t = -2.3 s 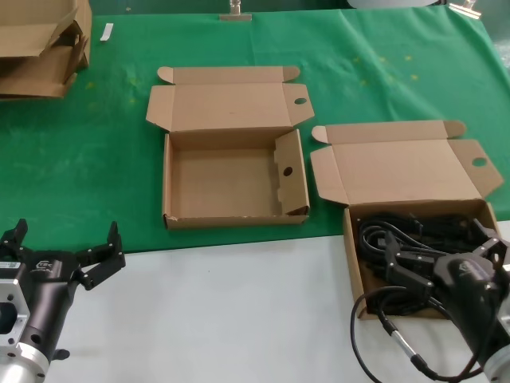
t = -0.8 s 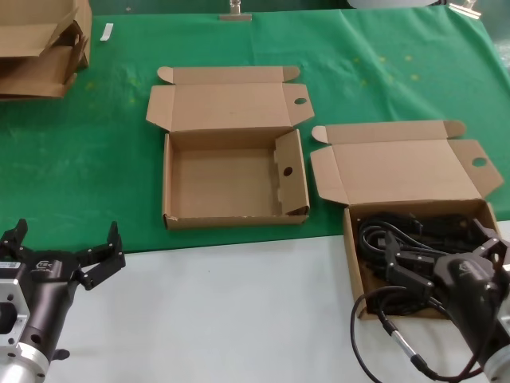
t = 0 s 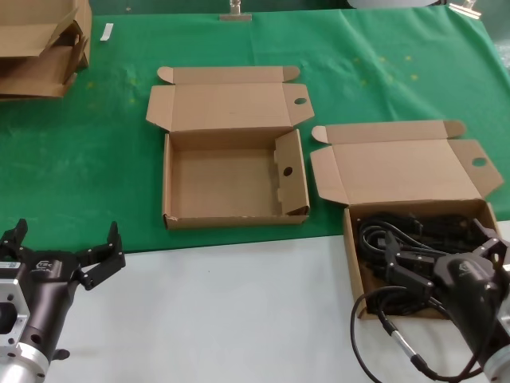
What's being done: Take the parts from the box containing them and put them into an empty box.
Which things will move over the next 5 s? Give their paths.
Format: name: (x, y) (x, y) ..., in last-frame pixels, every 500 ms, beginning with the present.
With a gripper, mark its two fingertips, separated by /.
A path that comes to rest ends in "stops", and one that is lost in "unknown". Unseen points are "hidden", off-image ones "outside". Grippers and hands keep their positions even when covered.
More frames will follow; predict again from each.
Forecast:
robot's right gripper: (392, 237)/(474, 224) (392, 237)/(474, 224) (392, 237)/(474, 224) (392, 237)/(474, 224) (392, 237)/(474, 224) (392, 237)/(474, 224) (392, 237)/(474, 224) (392, 237)/(474, 224) (365, 219)/(447, 195) (293, 247)/(358, 166) (397, 245)/(429, 163)

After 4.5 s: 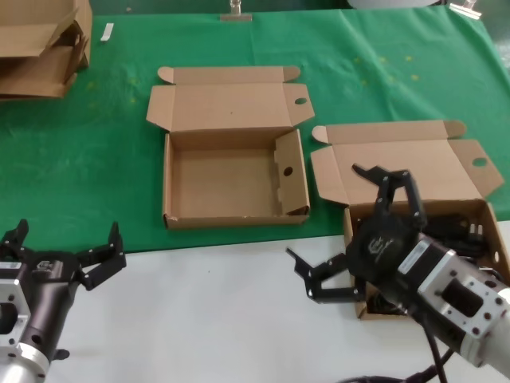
bundled black power cable: (432, 273) (432, 273) (432, 273) (432, 273) (432, 273) (432, 273) (433, 267) (433, 259) (430, 249) (400, 230) (334, 201)
robot's right gripper: (293, 247)/(358, 166) (397, 245)/(429, 163) (426, 290)/(449, 209) (435, 295)/(452, 218) (439, 294)/(455, 219) (432, 289)/(446, 220) (426, 283)/(437, 227) (423, 269)/(428, 242) (416, 255)/(418, 245) (397, 224)/(399, 218) (356, 183)/(357, 176)

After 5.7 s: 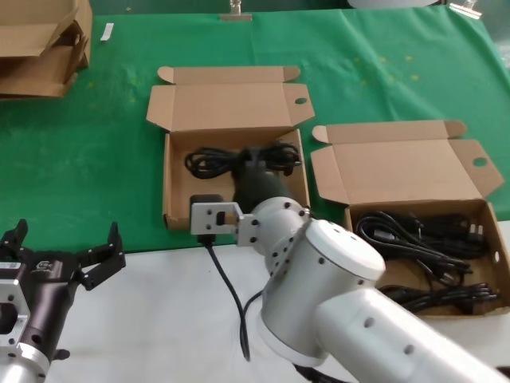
bundled black power cable: (242, 161) (237, 167) (232, 172) stops
robot's right gripper: (234, 162)/(234, 156) (229, 163)/(230, 155) (276, 163)/(283, 135) (329, 179)/(353, 127) (356, 183)/(411, 131) (378, 187)/(455, 147) (393, 197)/(479, 172) (400, 220)/(486, 205) (401, 236)/(485, 226) stops

